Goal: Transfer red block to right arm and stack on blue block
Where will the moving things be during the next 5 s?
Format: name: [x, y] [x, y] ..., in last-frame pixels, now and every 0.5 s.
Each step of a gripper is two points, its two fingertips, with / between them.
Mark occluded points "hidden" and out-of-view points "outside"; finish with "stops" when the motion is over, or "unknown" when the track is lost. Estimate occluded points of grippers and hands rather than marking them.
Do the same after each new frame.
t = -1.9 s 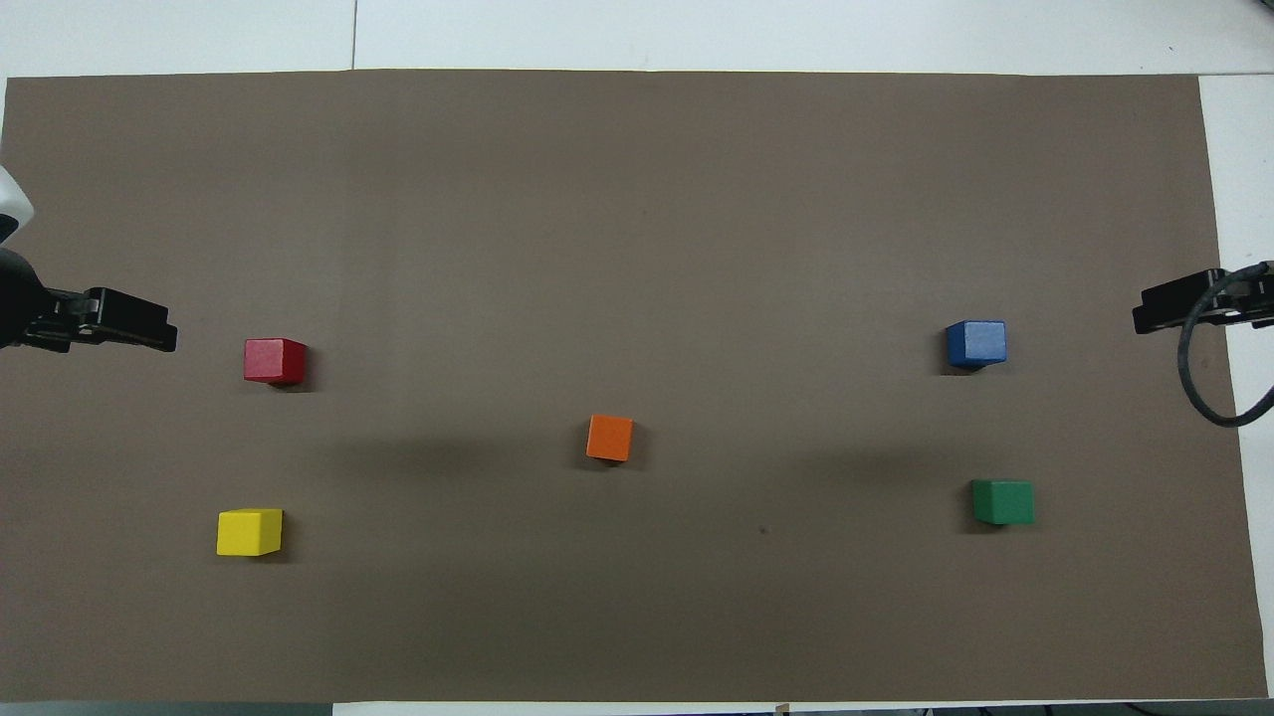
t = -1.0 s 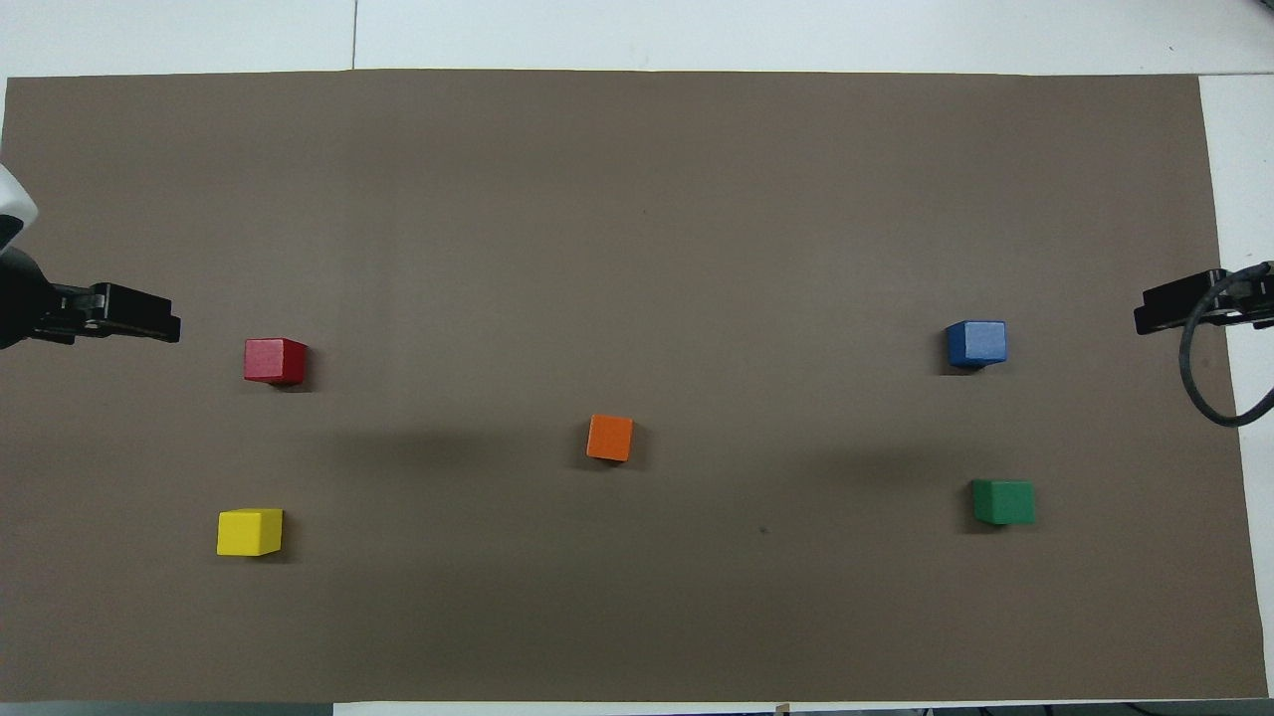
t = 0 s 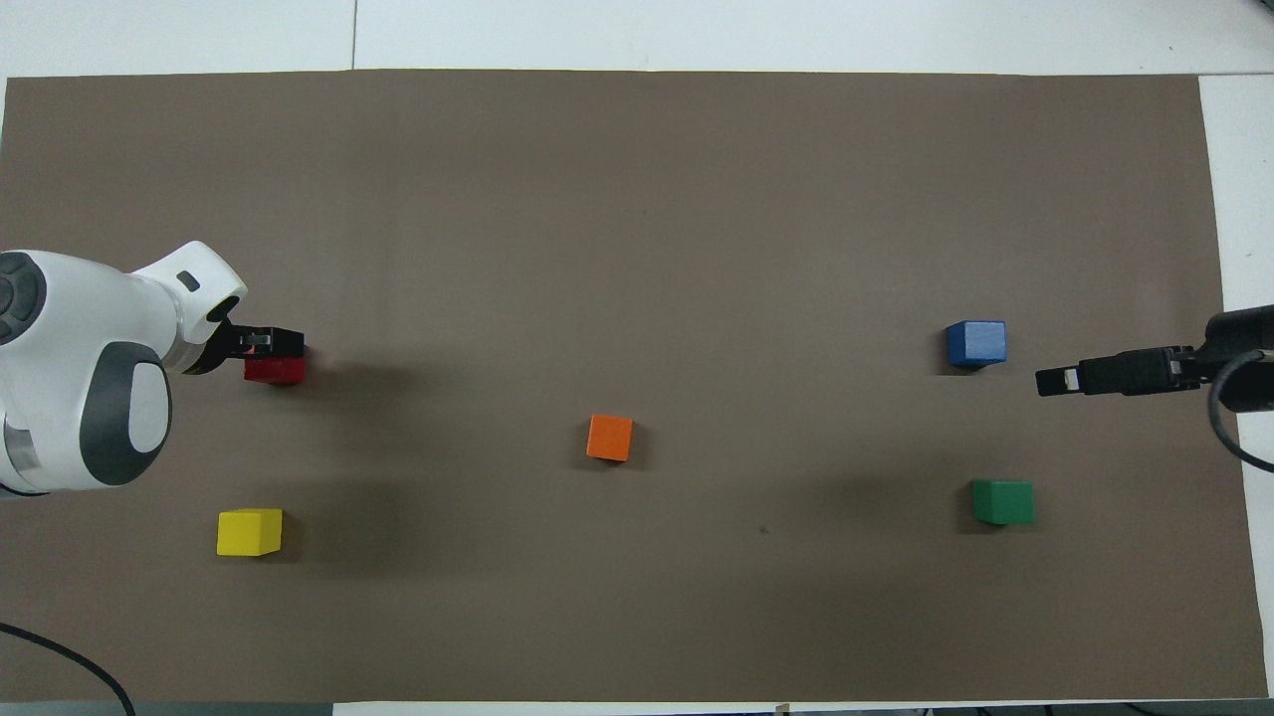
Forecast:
red block: [275, 360] [275, 360] [275, 360] [290, 347] [401, 384] [544, 410] [634, 444] [681, 471] [693, 476] [693, 481] [690, 487]
robot's left gripper: [287, 345]/[212, 345] [297, 349]/[225, 349] [285, 350]/[244, 350] [301, 331]/[257, 343] [383, 341]/[338, 373] [567, 393]/[540, 450] [620, 406]/[616, 470] [667, 441]/[673, 504] [678, 444]/[685, 507] [681, 451]/[687, 513] [676, 456]/[681, 519]
robot's right gripper: [1087, 379]/[1040, 383] [995, 405]/[1004, 412] [929, 455]/[977, 463] [882, 495]/[960, 494] [810, 498]/[888, 487] [739, 493]/[819, 485] [714, 492]/[798, 480] [668, 478]/[740, 473] [665, 484]/[745, 480] [670, 491]/[750, 486] [658, 501]/[710, 501]

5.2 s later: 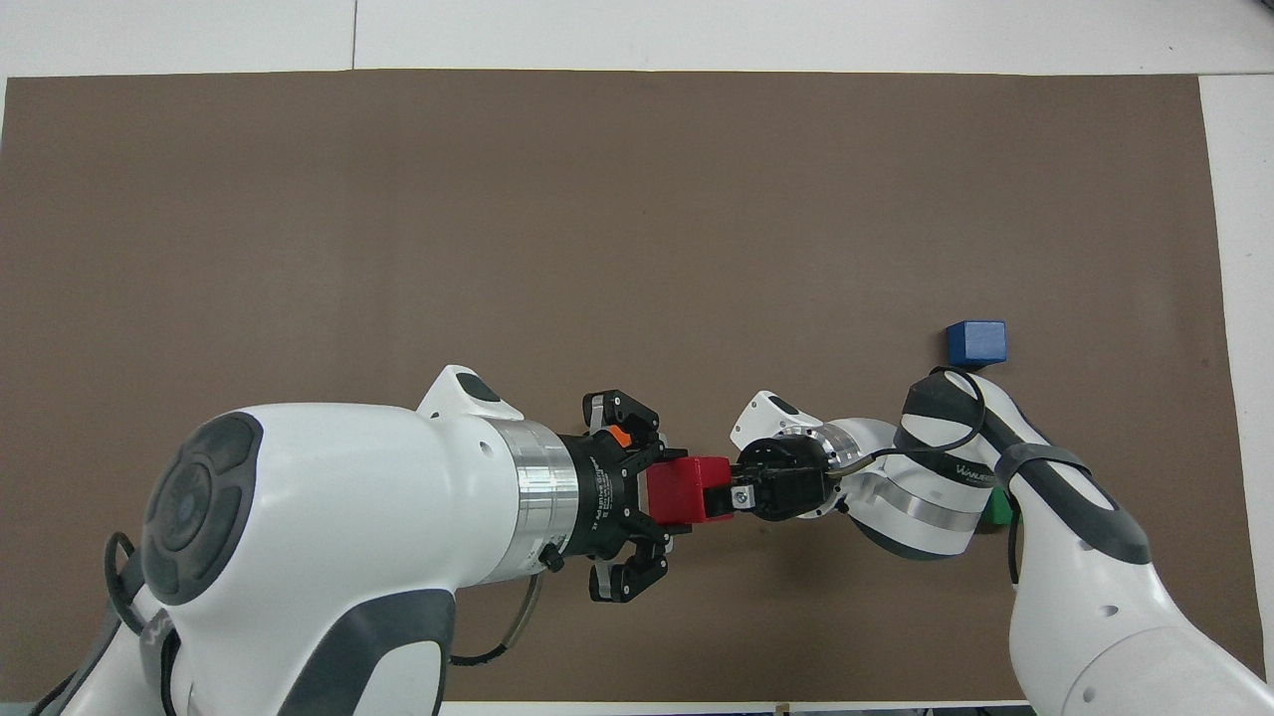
red block: [689, 489] [695, 480] [704, 468] [753, 444] [830, 435] [914, 445] [994, 436] [1016, 400] [1018, 373] [1007, 353] [1000, 342]
robot's left gripper: [675, 457]/[679, 520] [654, 432]/[658, 544] [476, 360]/[452, 466] [266, 350]/[182, 412] [172, 373]/[59, 393] [149, 319]/[43, 340] [206, 323]/[99, 335] [181, 311]/[72, 312] [166, 333]/[57, 332] [179, 332]/[71, 330] [178, 315]/[71, 313]
robot's right gripper: [656, 502]/[709, 503] [657, 498]/[711, 500] [664, 488]/[718, 491] [719, 456]/[765, 456] [791, 450]/[823, 454] [878, 461]/[890, 471] [985, 446]/[961, 459] [1036, 400]/[983, 407] [1039, 378]/[986, 382] [1030, 359]/[980, 359] [1020, 345]/[971, 345]

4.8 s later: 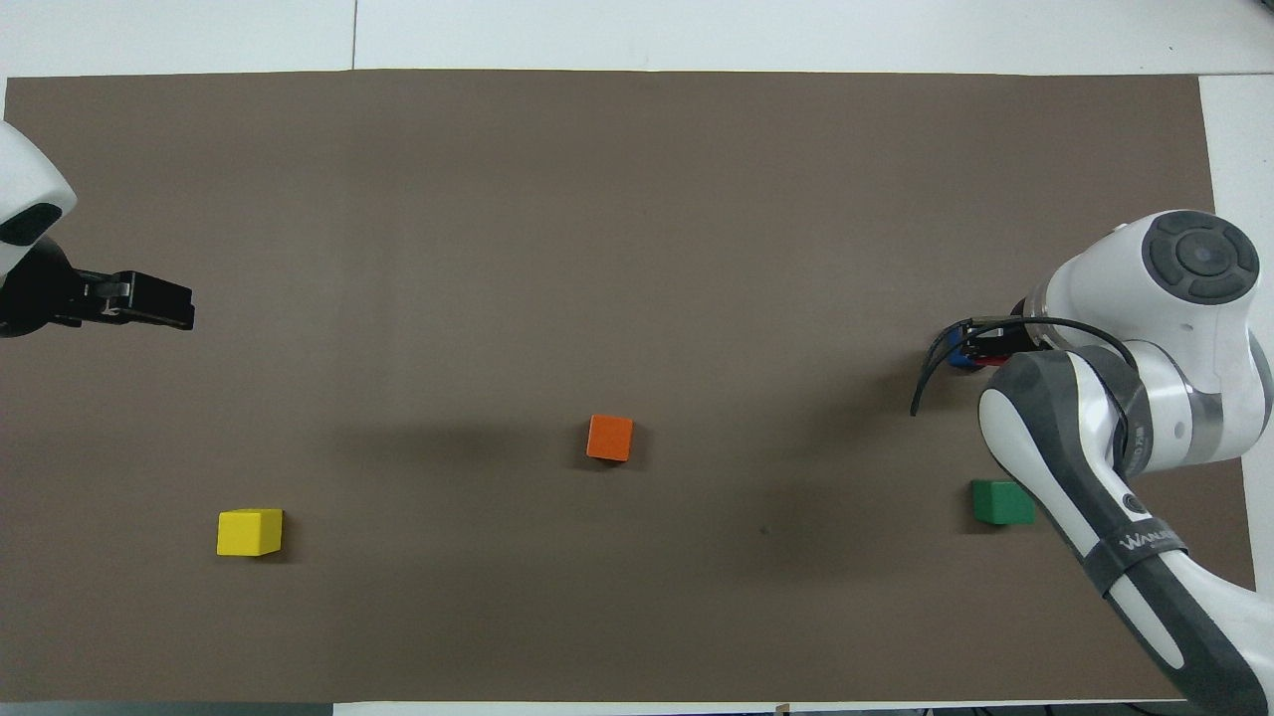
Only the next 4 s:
robot's right gripper: [1025, 349]/[976, 348] [1009, 344]/[962, 343] [1011, 340]/[964, 338] [1018, 346]/[958, 341] [1037, 349]/[959, 342] [1118, 307]/[1026, 317] [1192, 310]/[1087, 325] outside/[1164, 348] [1266, 323]/[1153, 333]

